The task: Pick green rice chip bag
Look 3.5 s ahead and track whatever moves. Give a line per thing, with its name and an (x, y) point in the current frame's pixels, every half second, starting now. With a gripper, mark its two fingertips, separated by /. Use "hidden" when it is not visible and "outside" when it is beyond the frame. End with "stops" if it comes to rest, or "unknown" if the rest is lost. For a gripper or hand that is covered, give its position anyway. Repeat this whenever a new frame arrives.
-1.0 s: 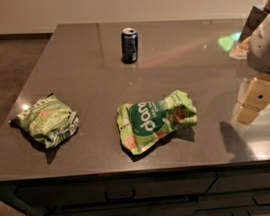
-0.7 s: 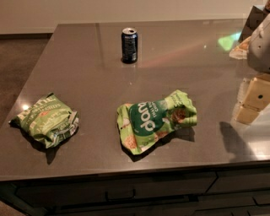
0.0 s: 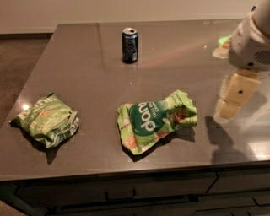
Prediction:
green rice chip bag: (155, 120) (155, 120) (155, 120) (155, 120) (155, 120) (154, 113) (153, 107) (152, 102)
robot gripper: (221, 121)/(214, 55) (201, 127)/(194, 65) (182, 134)/(175, 76) (177, 134)/(169, 83) (171, 135)/(163, 91) (168, 123)/(161, 90) (164, 111)/(159, 88) (162, 103)/(158, 88)

